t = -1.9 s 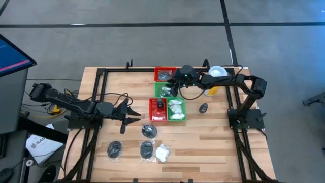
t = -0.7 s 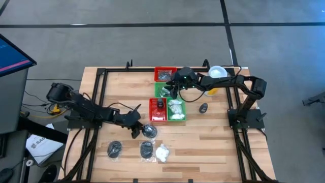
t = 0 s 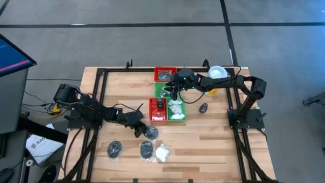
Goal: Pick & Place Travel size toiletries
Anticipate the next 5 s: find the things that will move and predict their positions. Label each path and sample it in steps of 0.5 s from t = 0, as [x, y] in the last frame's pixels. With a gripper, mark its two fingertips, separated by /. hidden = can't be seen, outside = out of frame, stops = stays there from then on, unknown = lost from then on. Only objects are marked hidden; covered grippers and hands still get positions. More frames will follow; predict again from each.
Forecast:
black item in clear plastic bag: [151, 133] [150, 135] [151, 123] [152, 111] [152, 103] [151, 102] [151, 102] [151, 102] [151, 102] [151, 101] [152, 98]
robot's left gripper: [145, 127]/[146, 129] [146, 128]/[146, 128] [147, 124]/[147, 124] [145, 112]/[145, 112] [143, 101]/[143, 101] [143, 99]/[143, 99] [143, 99]/[143, 99] [143, 99]/[143, 99] [143, 98]/[143, 98] [143, 98]/[143, 98] [141, 95]/[142, 97]
robot's right gripper: [164, 88]/[165, 85] [164, 88]/[165, 85] [164, 89]/[165, 85] [163, 90]/[164, 87] [159, 98]/[158, 95] [160, 99]/[160, 95] [159, 103]/[158, 99] [157, 100]/[156, 97] [157, 101]/[156, 99] [157, 100]/[157, 100] [157, 96]/[157, 96]

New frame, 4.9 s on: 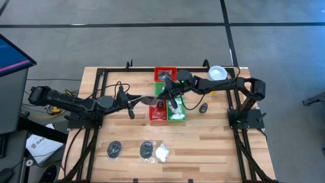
black item in clear plastic bag: [151, 101] [155, 89] [162, 76] [165, 71] [166, 72] [168, 72] [169, 74] [165, 76] stops
robot's right gripper: [157, 98]/[157, 98] [161, 89]/[161, 89] [167, 75]/[167, 75] [170, 72]/[170, 72] [171, 72]/[171, 72] [172, 73]/[172, 73] [172, 73]/[172, 72] [173, 72]/[176, 69] [175, 84]/[177, 81] [187, 95]/[188, 91] [196, 105]/[198, 99]

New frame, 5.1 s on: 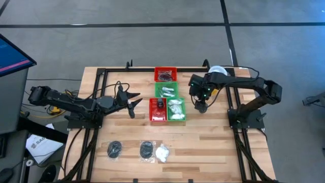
small dark gray bottle: [204, 108] [204, 108] [204, 108] [204, 108] [204, 108] [204, 108] [204, 108] [204, 107] [195, 104] [177, 102] [171, 103]
robot's left gripper: [141, 94]/[143, 98] [141, 94]/[143, 98] [141, 94]/[143, 98] [141, 94]/[143, 98] [141, 94]/[143, 98] [141, 94]/[143, 98] [141, 94]/[143, 98] [141, 94]/[143, 98] [141, 95]/[143, 99] [145, 99]/[146, 104] [153, 100]/[154, 105]
robot's right gripper: [197, 106]/[199, 100] [201, 109]/[203, 103] [201, 110]/[203, 103] [200, 112]/[202, 106] [202, 115]/[203, 109] [202, 115]/[203, 109] [203, 115]/[203, 109] [204, 114]/[204, 110] [195, 107]/[195, 102] [178, 104]/[177, 98] [172, 105]/[171, 99]

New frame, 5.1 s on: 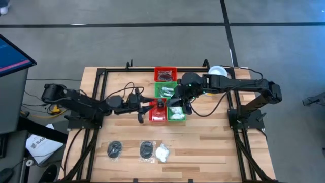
small dark gray bottle: [171, 103] [170, 103] [170, 104] [170, 104] [170, 104] [169, 104] [164, 105] [159, 106] [157, 108] [158, 111] [157, 112]
robot's left gripper: [155, 100]/[156, 105] [164, 100]/[165, 106] [171, 101]/[172, 108] [172, 101]/[172, 108] [172, 101]/[172, 108] [172, 102]/[172, 109] [168, 103]/[169, 109] [155, 107]/[156, 112] [152, 108]/[154, 113] [154, 111]/[156, 116] [154, 110]/[156, 116]

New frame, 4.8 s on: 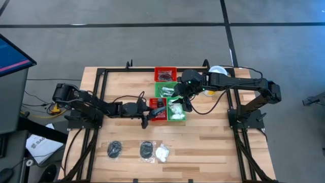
bag of white cotton balls: [162, 153] [162, 153] [162, 153] [162, 153] [162, 153] [162, 153] [162, 153] [162, 153] [164, 147] [165, 134] [165, 117]
robot's left gripper: [154, 110]/[156, 116] [154, 110]/[156, 116] [154, 108]/[156, 115] [153, 124]/[152, 131] [152, 137]/[152, 143] [156, 146]/[156, 152] [157, 148]/[157, 154] [157, 149]/[157, 150] [160, 149]/[160, 149] [159, 133]/[159, 133] [159, 116]/[159, 116]
robot's right gripper: [172, 103]/[172, 98] [172, 103]/[172, 98] [172, 103]/[172, 98] [173, 103]/[172, 98] [174, 105]/[173, 100] [178, 109]/[177, 104] stops

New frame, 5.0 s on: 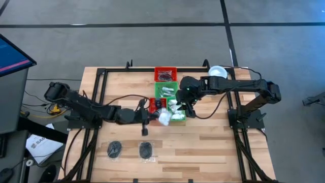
bag of white cotton balls: [165, 117] [165, 113] [166, 114] [165, 113] [165, 111] [165, 112] [165, 111] [168, 110] [173, 107] [176, 105] [177, 108]
robot's left gripper: [159, 116]/[159, 116] [160, 113]/[160, 113] [161, 112]/[161, 112] [161, 109]/[161, 109] [160, 108]/[160, 108] [161, 109]/[161, 109] [161, 109]/[161, 109] [161, 109]/[161, 109] [159, 104]/[160, 107] [159, 104]/[160, 108] [160, 108]/[160, 112]
robot's right gripper: [178, 110]/[177, 106] [173, 108]/[172, 104] [171, 110]/[170, 104] [173, 113]/[172, 107] [173, 112]/[172, 106] [170, 111]/[169, 105] [171, 109]/[171, 109] [172, 110]/[172, 110] [178, 106]/[178, 106] [183, 101]/[183, 101] [183, 106]/[183, 106]

